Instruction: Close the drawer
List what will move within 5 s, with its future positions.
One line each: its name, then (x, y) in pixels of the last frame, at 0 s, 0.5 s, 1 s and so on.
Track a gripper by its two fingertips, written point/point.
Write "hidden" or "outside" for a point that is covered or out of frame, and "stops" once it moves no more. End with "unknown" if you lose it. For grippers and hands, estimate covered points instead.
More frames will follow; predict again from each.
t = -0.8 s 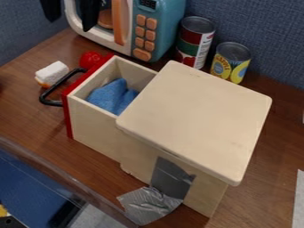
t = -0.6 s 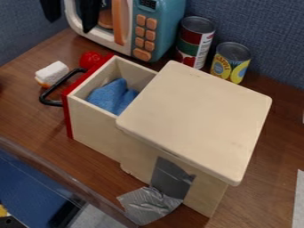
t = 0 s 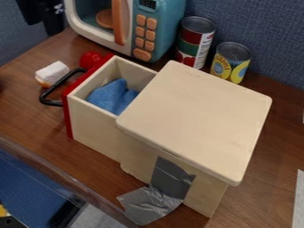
wooden drawer with red front: (116, 106) (116, 106) (116, 106) (116, 106) (122, 109) (135, 115) (150, 122) (166, 129) (171, 132) (173, 133) (173, 133)
white and orange toy sushi: (52, 74) (52, 74) (52, 74) (53, 75) (57, 77) (60, 81) stops
black robot gripper: (55, 36)/(32, 24) (37, 53)/(35, 36) (38, 76)/(50, 57) (42, 89)/(58, 70) (47, 94)/(63, 75) (56, 102)/(72, 82) (71, 108)/(85, 88) (85, 114)/(99, 94) (98, 117)/(109, 98) (105, 119)/(116, 100) (110, 117)/(123, 100)

